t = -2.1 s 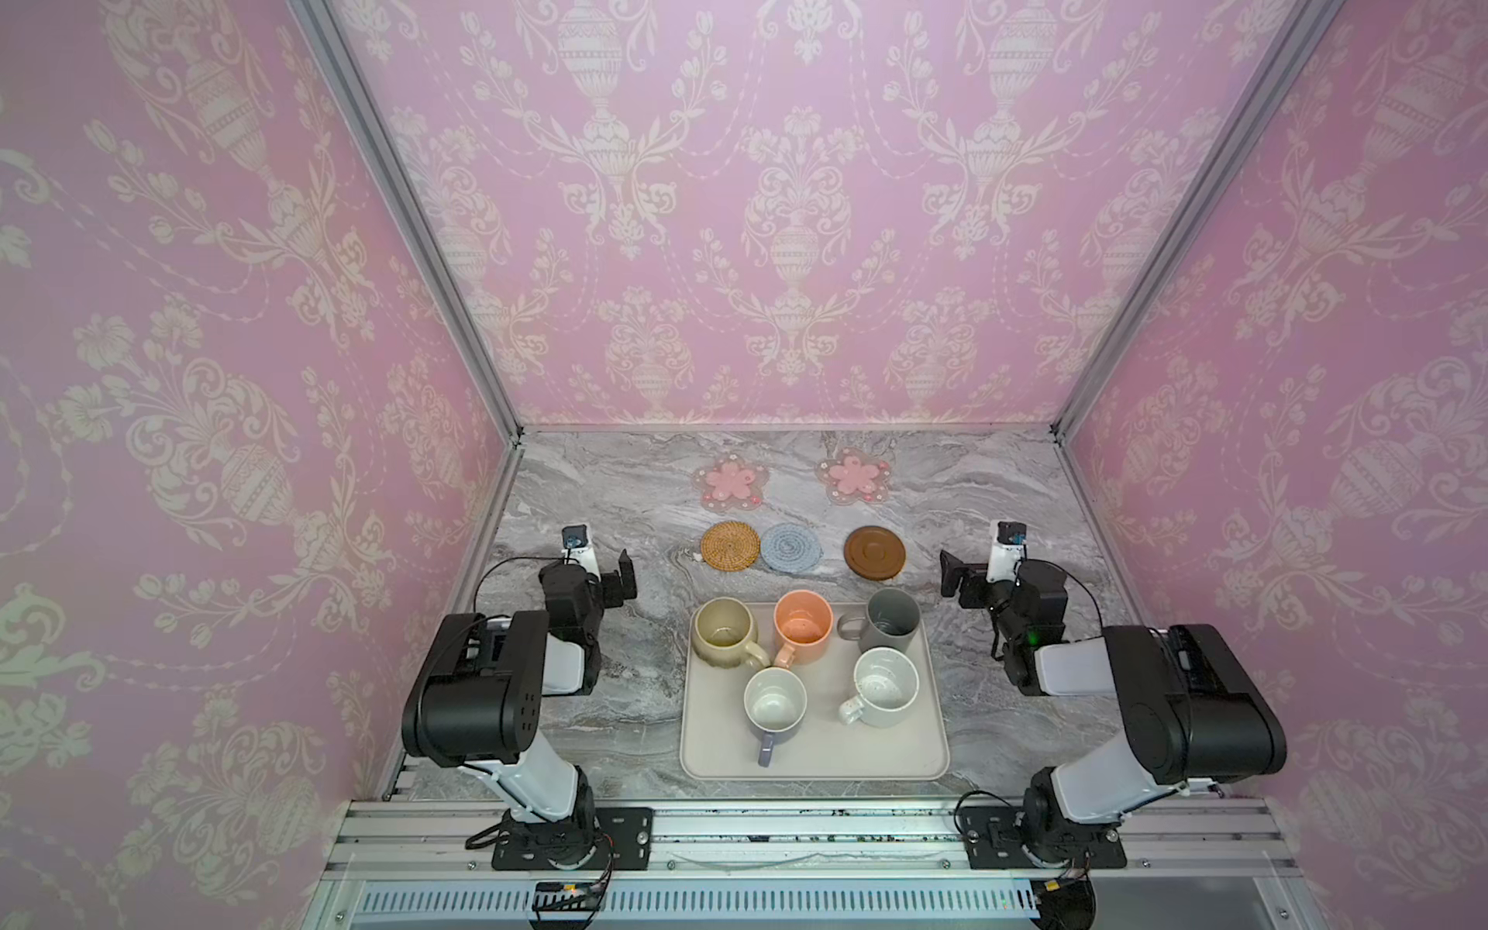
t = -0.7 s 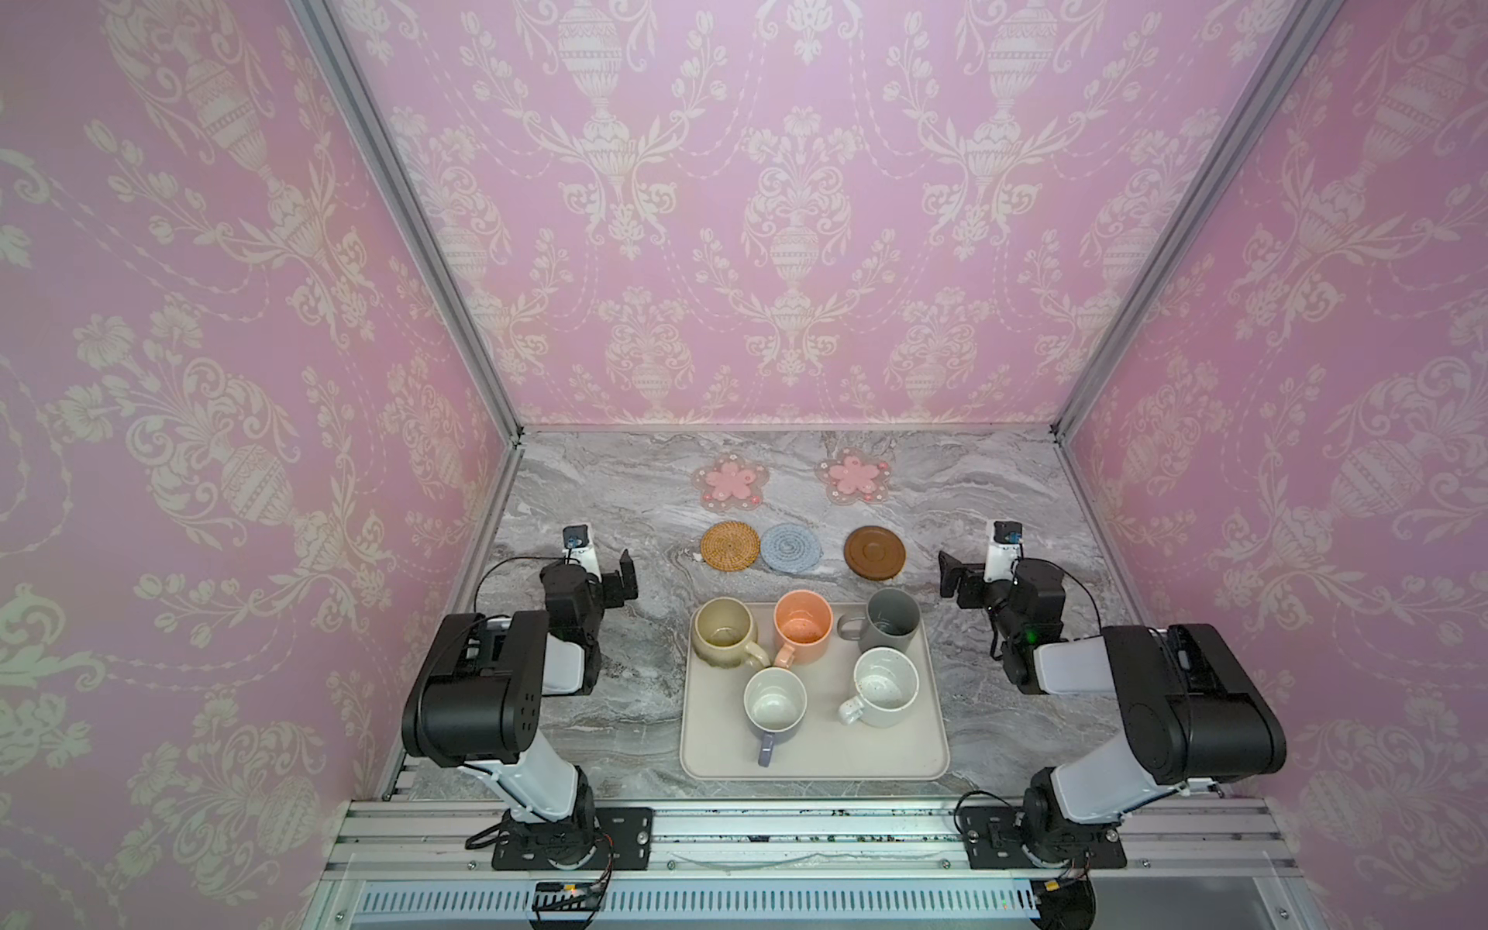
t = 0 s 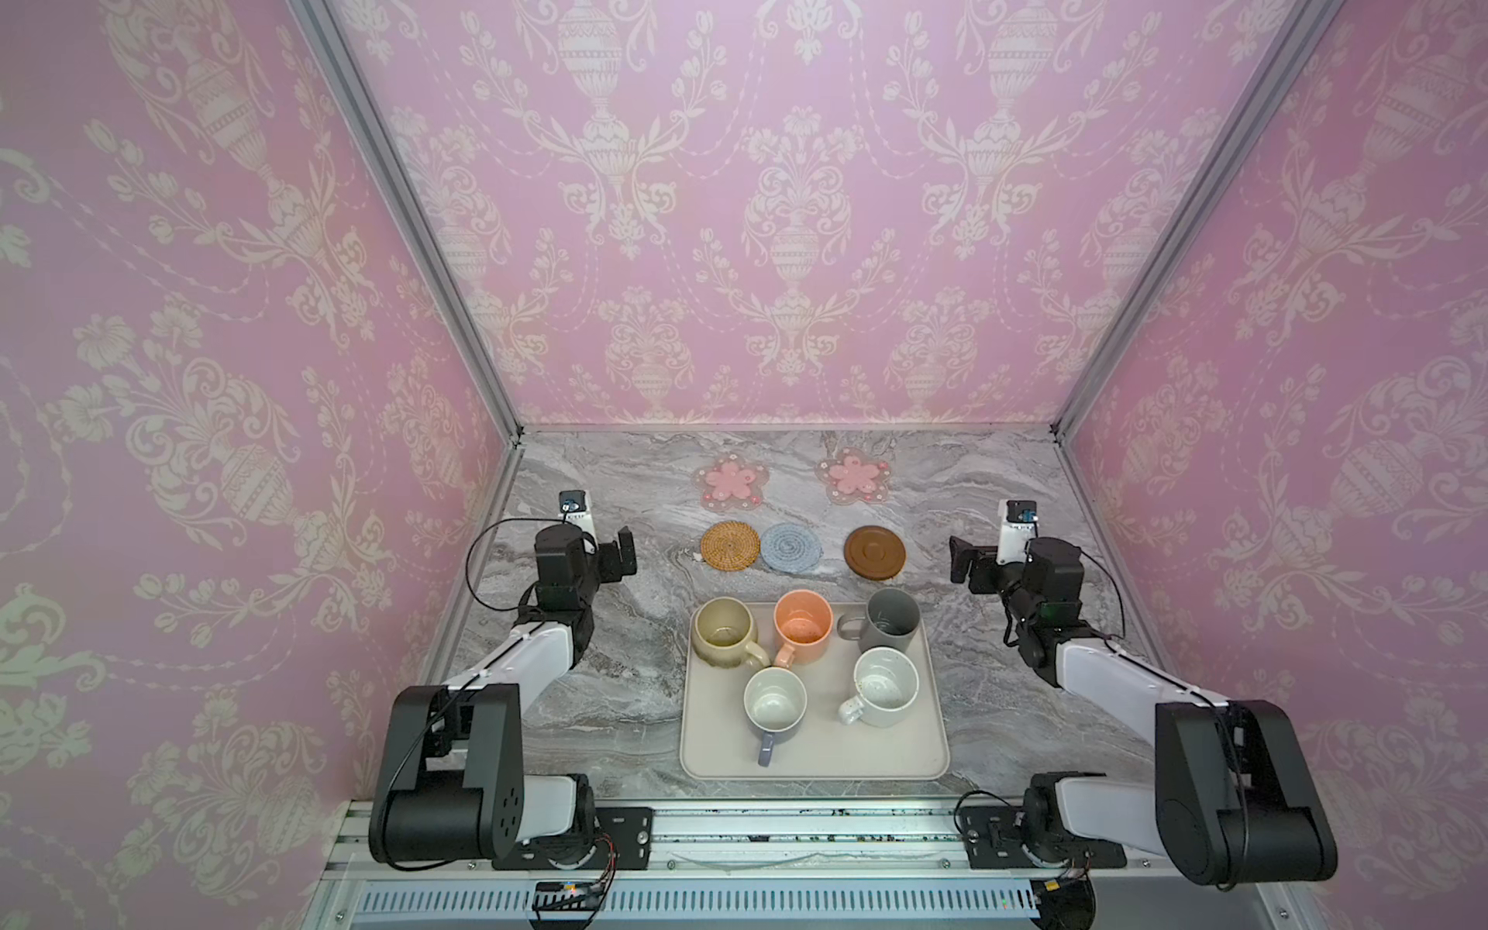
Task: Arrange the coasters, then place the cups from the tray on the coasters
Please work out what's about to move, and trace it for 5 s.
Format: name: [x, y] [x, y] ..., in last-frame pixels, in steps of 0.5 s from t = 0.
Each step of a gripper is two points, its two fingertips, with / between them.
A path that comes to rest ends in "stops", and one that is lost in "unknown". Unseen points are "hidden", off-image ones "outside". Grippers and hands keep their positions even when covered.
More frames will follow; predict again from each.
woven tan coaster: [730, 546] [730, 546] [730, 546] [730, 546] [730, 546] [712, 549] [690, 551] [666, 554] [636, 556] [606, 558] [600, 558]
robot's left gripper: [570, 535]/[626, 531] [607, 499]/[658, 500] [676, 503]/[705, 504] [724, 518]/[745, 520] [736, 537]/[747, 537] [735, 550]/[742, 549] [703, 550]/[709, 548] [649, 558]/[654, 555] [605, 561]/[610, 557] [591, 554]/[598, 550] [620, 517]/[629, 513]
robot's right gripper: [952, 539]/[1007, 538] [977, 533]/[1037, 540] [974, 532]/[1032, 542] [963, 539]/[1020, 550] [961, 544]/[1017, 554] [960, 541]/[1016, 550] [953, 544]/[1008, 554] [950, 545]/[1006, 555] [950, 552]/[1006, 562] [951, 552]/[1007, 562] [941, 552]/[993, 562]

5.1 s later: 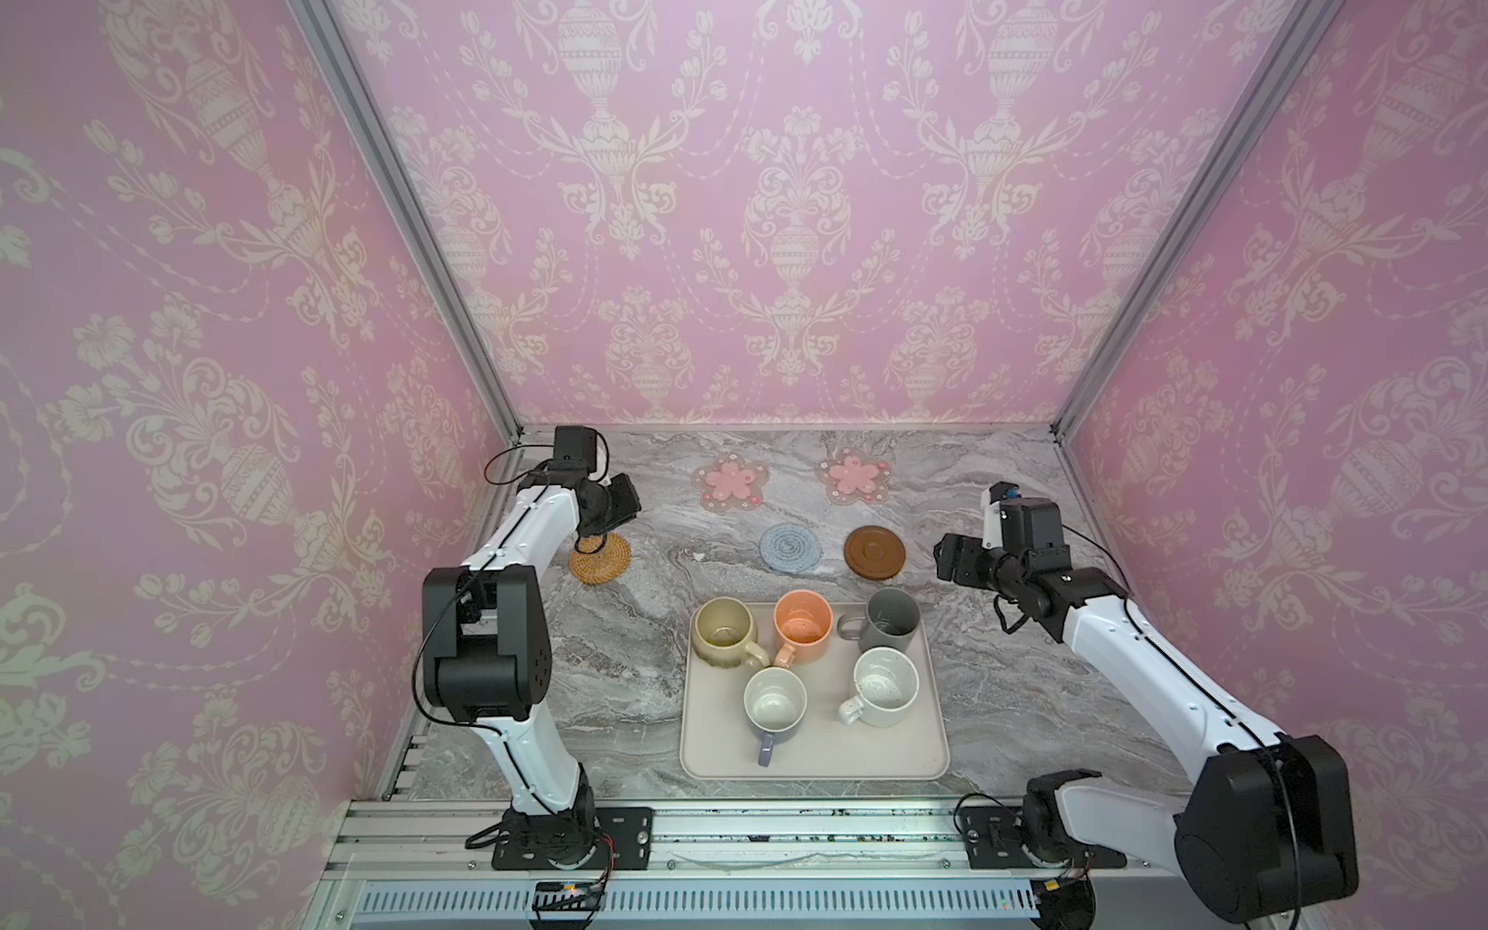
round dark brown coaster: [874, 551] [874, 551] [874, 551] [879, 549] [884, 546] [930, 547] [972, 556] stops
robot's left gripper: [626, 513]/[635, 508] [630, 522]/[640, 517] [631, 545]/[642, 539] [632, 546]/[643, 541] [634, 545]/[644, 540] [638, 542]/[648, 537] [644, 537]/[654, 532] [655, 531]/[665, 527] [672, 526]/[682, 521] stops
robot's right gripper: [935, 549]/[983, 557] [891, 526]/[914, 529] [866, 542]/[873, 543] [871, 547]/[874, 548] [894, 545]/[895, 545] [941, 549]/[942, 549] [977, 561]/[979, 561] [981, 562]/[983, 563] [967, 558]/[973, 561] [964, 560]/[969, 562] [956, 555]/[961, 558]

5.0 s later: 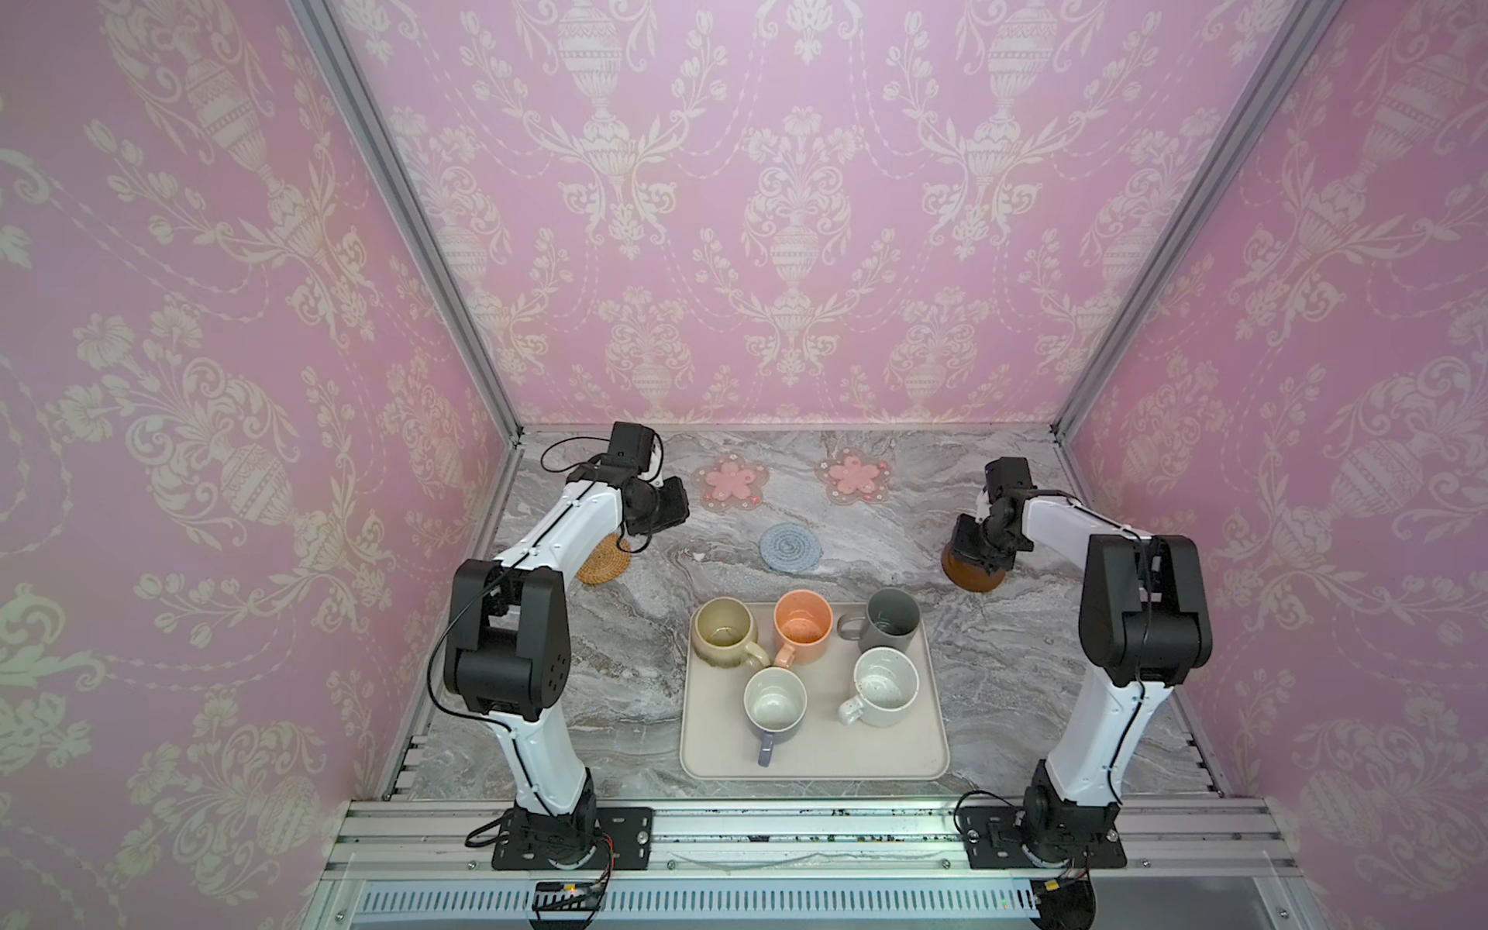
pink flower-shaped coaster: [856, 474] [856, 474] [856, 474] [856, 474] [856, 474] [856, 474] [856, 475] [856, 478] [863, 503] [866, 516] [870, 528]
robot's left gripper: [677, 517]/[687, 513] [684, 517]/[695, 513] [742, 492]/[756, 486] [796, 477]/[810, 469] [820, 475]/[835, 465] [818, 488]/[833, 478] [825, 484]/[838, 472] [832, 489]/[845, 478] [830, 510]/[845, 500] [836, 528]/[851, 518] [841, 545]/[856, 536]
robot's right gripper: [956, 555]/[961, 558] [944, 552]/[955, 556] [919, 509]/[937, 516] [886, 499]/[907, 508] [879, 485]/[901, 495] [874, 478]/[896, 490] [870, 475]/[891, 488] [871, 483]/[892, 496] [875, 506]/[896, 519] [880, 528]/[903, 541] [885, 545]/[908, 558]

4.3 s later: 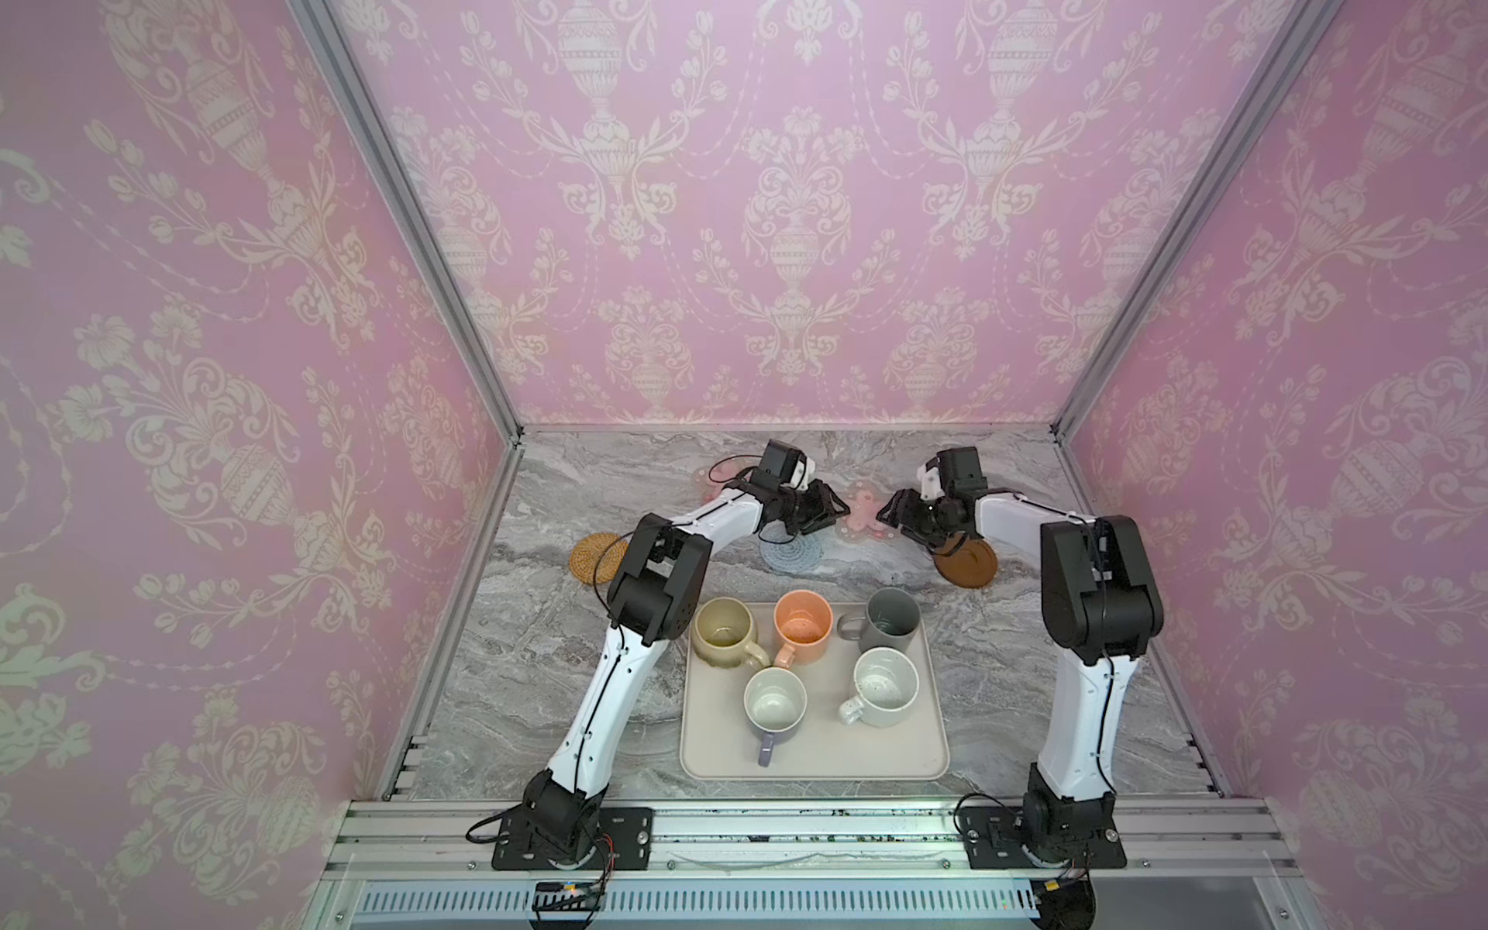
pink flower-shaped coaster: [865, 511] [868, 523] [872, 535] stops
robot's left gripper: [834, 520]/[849, 510] [838, 538]/[853, 529] [842, 551]/[858, 542] [842, 554]/[858, 546] [833, 529]/[850, 521] [739, 499]/[755, 489] [691, 494]/[706, 481] [683, 511]/[696, 497] [688, 501]/[700, 486] stops
robot's right gripper: [878, 516]/[900, 530] [882, 536]/[905, 549] [887, 550]/[911, 563] [888, 552]/[912, 566] [894, 536]/[921, 548] [874, 499]/[901, 511] [794, 483]/[820, 495] [759, 483]/[783, 497] [747, 468]/[770, 484] [730, 475]/[751, 491] [729, 475]/[750, 492]

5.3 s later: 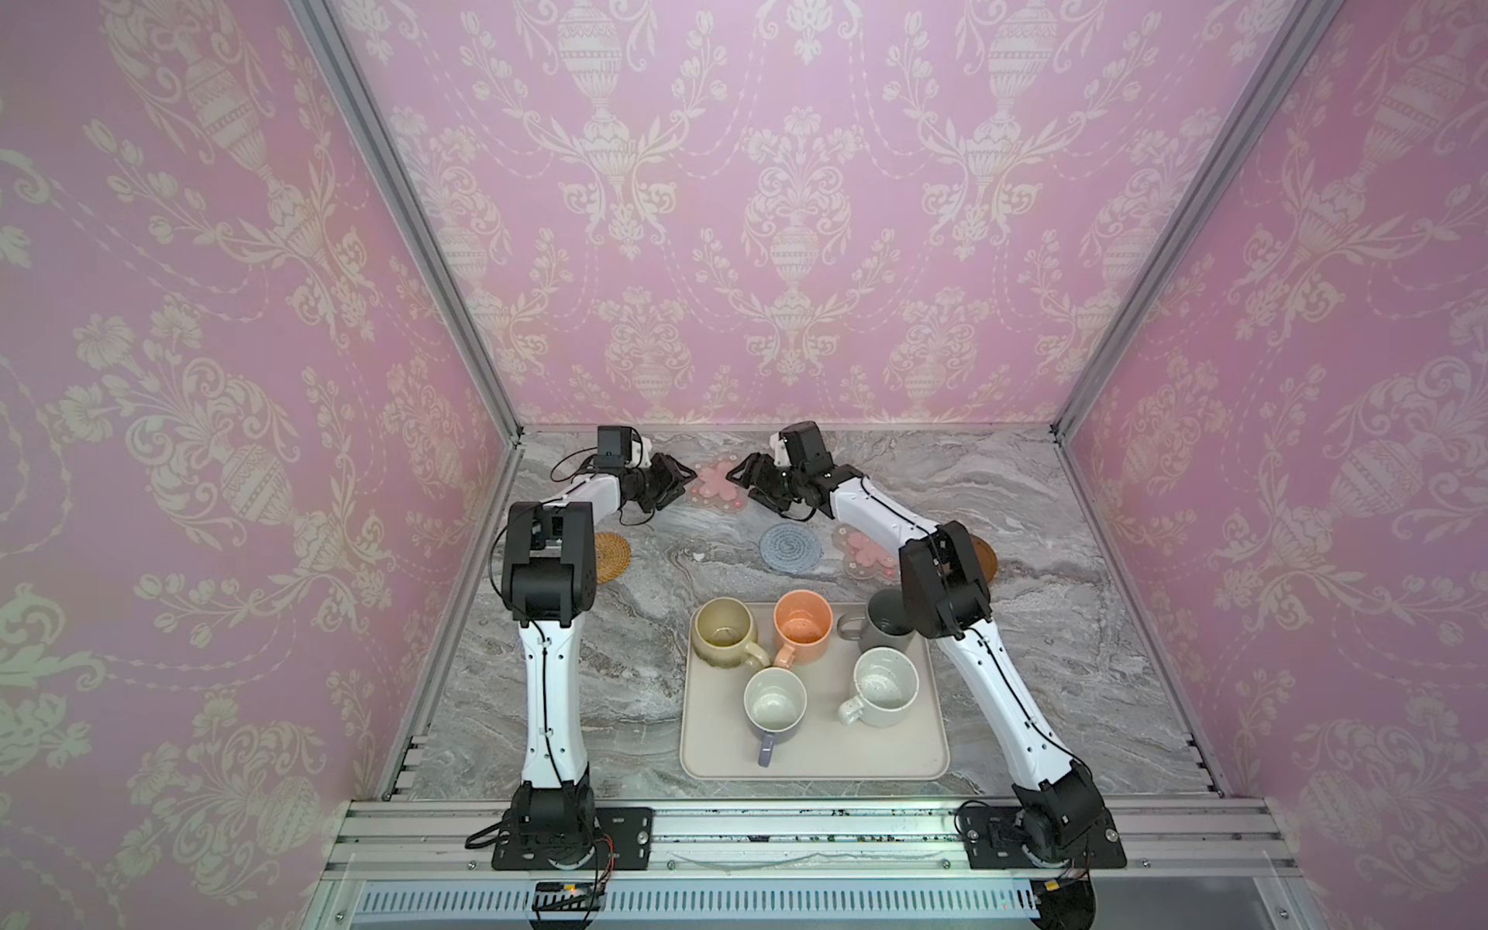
pink flower-shaped coaster: [718, 481] [718, 481] [710, 501] [702, 521] [695, 541] stops
robot's left gripper: [681, 489]/[693, 474] [688, 482]/[699, 468] [684, 501]/[696, 486] [671, 525]/[686, 511] [664, 554]/[681, 539] [663, 561]/[681, 546] [663, 561]/[681, 545] [664, 560]/[681, 543] [663, 557]/[681, 539] [658, 532]/[679, 516] [625, 529]/[653, 517]
robot's right gripper: [728, 476]/[748, 492] [727, 476]/[747, 493] [724, 485]/[743, 503] [710, 511]/[731, 528] [704, 539]/[727, 554] [703, 542]/[726, 557] [702, 541]/[725, 557] [702, 540]/[726, 556] [703, 535]/[727, 550] [711, 528]/[736, 539] [768, 502]/[797, 509]

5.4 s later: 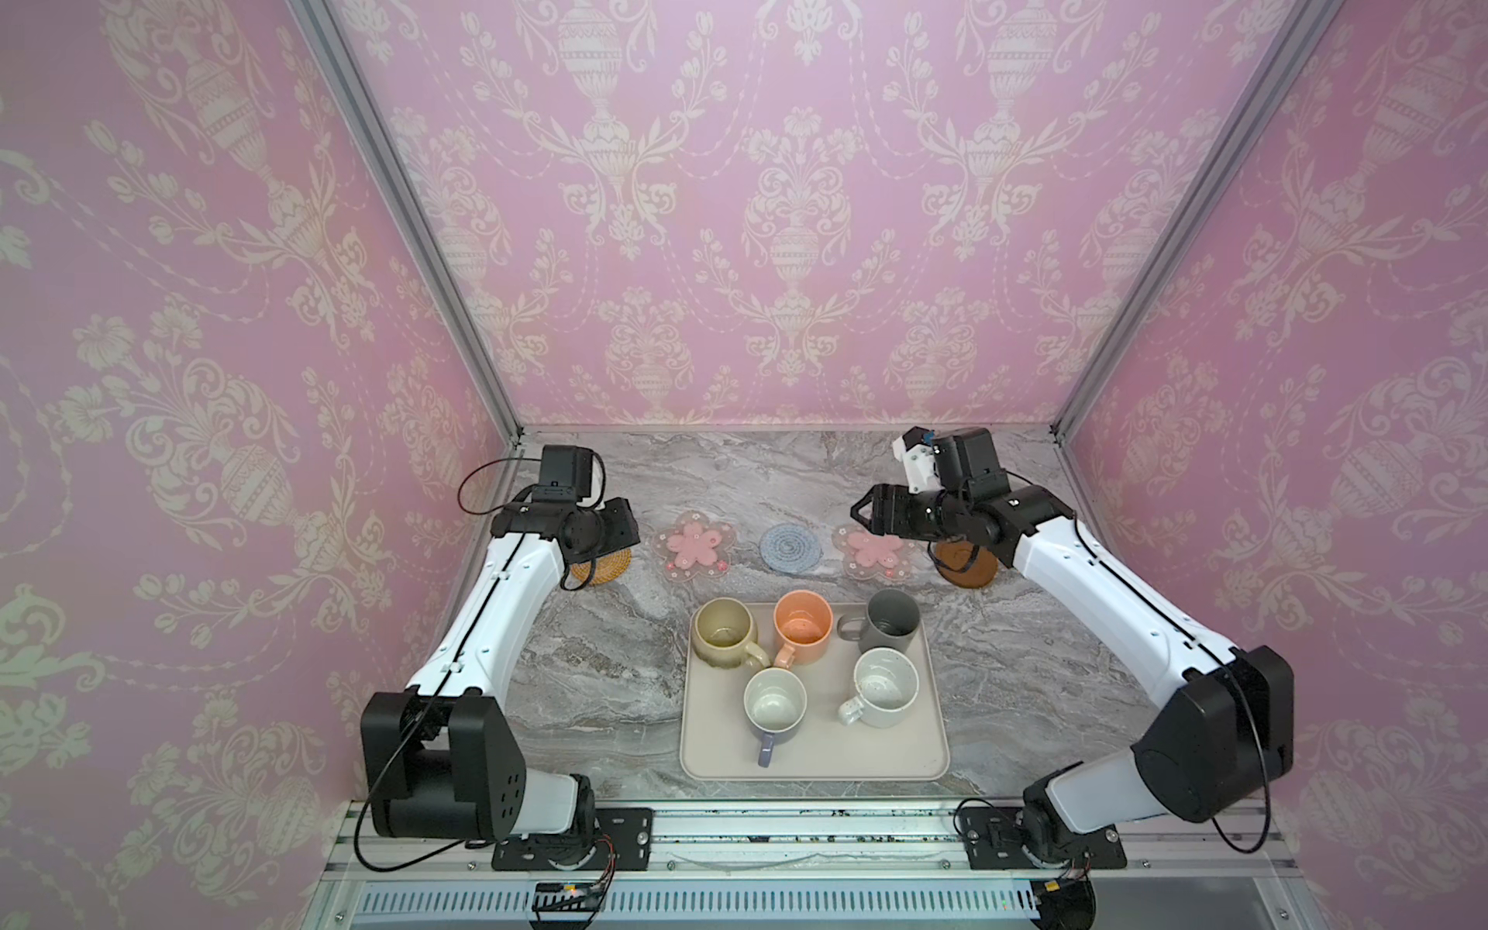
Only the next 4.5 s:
robot's left gripper: [606, 538]/[636, 527] [590, 561]/[620, 548] [608, 584]/[638, 571] [619, 595]/[651, 585] stops
robot's right gripper: [854, 511]/[888, 516] [914, 542]/[955, 544] [935, 526]/[976, 528] [921, 554]/[948, 551] [886, 586]/[887, 586] [855, 627]/[855, 627] [846, 633]/[847, 633] [843, 633]/[843, 632] [844, 618]/[844, 618] [855, 611]/[855, 611]

